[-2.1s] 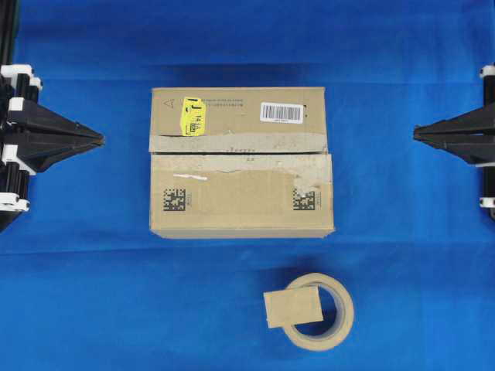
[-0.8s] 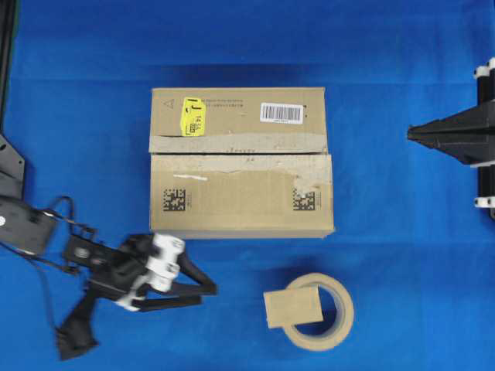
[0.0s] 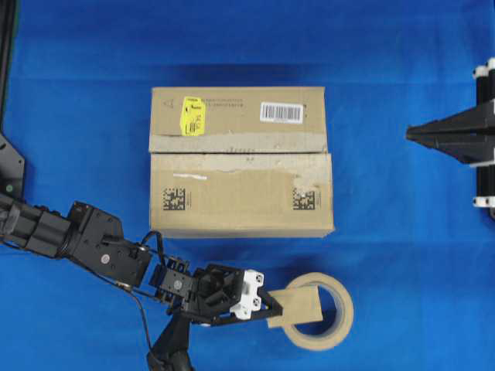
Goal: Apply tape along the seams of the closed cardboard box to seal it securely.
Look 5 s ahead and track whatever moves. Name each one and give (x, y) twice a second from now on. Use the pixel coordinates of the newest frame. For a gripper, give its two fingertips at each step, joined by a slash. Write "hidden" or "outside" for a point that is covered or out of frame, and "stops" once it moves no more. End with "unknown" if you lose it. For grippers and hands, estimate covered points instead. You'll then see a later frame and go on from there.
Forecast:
beige tape strip: (293, 307) (290, 304) (279, 284) (273, 244) (276, 168) (262, 151) (251, 157) (245, 158) stops
robot's left gripper: (285, 318)/(264, 323) (272, 316)/(269, 317) (266, 310)/(264, 310) (264, 255)/(262, 256) (274, 178)/(272, 179) (258, 157)/(256, 158) (234, 168)/(231, 169) (226, 171)/(223, 171) stops
robot's right gripper: (423, 145)/(421, 127) (419, 147)/(417, 129) (417, 147)/(415, 130) (419, 146)/(418, 128) (420, 147)/(418, 128) (419, 149)/(417, 130) (410, 151)/(409, 133) (403, 154)/(401, 136) (360, 177)/(354, 117) (289, 167)/(288, 118) (260, 172)/(260, 132)

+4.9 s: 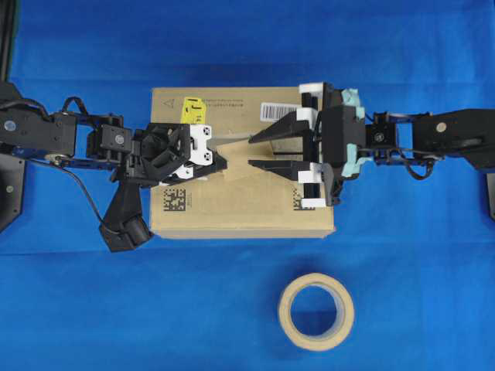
robot's left gripper: (228, 169)/(225, 170) (227, 169)/(225, 170) (231, 156)/(221, 160) (237, 143)/(213, 155) (235, 143)/(209, 154) (230, 143)/(204, 156) (220, 131)/(198, 148) (224, 127)/(221, 144) (236, 145)/(236, 149) (231, 146)/(231, 149) (212, 151)/(212, 154)
robot's right gripper: (261, 172)/(261, 130) (259, 176)/(259, 139) (259, 176)/(260, 139) (259, 175)/(260, 138) (261, 175)/(262, 139) (263, 175)/(264, 139) (271, 175)/(272, 138) (278, 138)/(279, 113) (244, 138)/(245, 124) (241, 150)/(242, 137) (267, 160)/(269, 147)

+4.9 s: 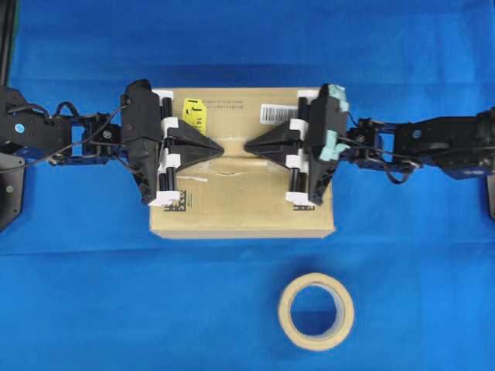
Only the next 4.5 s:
robot's left gripper: (215, 150)/(215, 153) (210, 151)/(210, 153) (235, 141)/(236, 144) (245, 162)/(245, 165) (221, 167)/(222, 170) (214, 168)/(214, 171) (210, 169)/(210, 172) (179, 155)/(179, 158) (113, 145)/(113, 148) (90, 157)/(89, 160)
robot's right gripper: (260, 158)/(262, 146) (281, 161)/(283, 148) (254, 133)/(256, 118) (230, 147)/(233, 134) (243, 164)/(246, 152) (263, 185)/(266, 173) (273, 189)/(275, 177) (308, 166)/(309, 151) (384, 157)/(383, 142) (404, 163)/(403, 149)

